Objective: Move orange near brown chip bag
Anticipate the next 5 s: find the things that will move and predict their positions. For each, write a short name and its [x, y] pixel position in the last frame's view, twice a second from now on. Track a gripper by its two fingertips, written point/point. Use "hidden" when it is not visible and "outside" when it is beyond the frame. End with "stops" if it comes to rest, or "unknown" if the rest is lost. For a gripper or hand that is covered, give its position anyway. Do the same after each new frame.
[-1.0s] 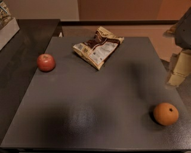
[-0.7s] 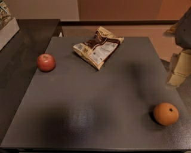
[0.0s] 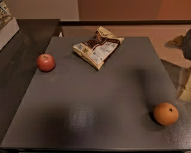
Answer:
orange: [166, 114] [166, 114] [166, 114] [166, 114] [166, 114] [166, 114] [165, 109] [161, 97] [150, 82] [136, 69] [120, 63]
robot gripper: [166, 45]/[178, 102] [164, 56]/[183, 116] [160, 69]/[180, 131] [157, 77]/[178, 139] [156, 80]/[178, 142] [156, 92]/[169, 130] [158, 97]/[165, 121] [155, 87]/[160, 108] [145, 74]/[148, 93] [132, 64]/[133, 80] [117, 58]/[117, 72]

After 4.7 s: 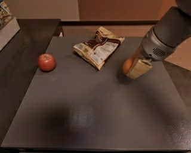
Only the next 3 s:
orange: [132, 67] [114, 61] [108, 60] [110, 60] [113, 59] stops
robot gripper: [129, 62]/[129, 76] [112, 57]/[111, 70] [106, 55]/[105, 68] [107, 55]/[106, 67] [110, 55]/[110, 67] [111, 55]/[110, 68] [112, 54]/[111, 68]

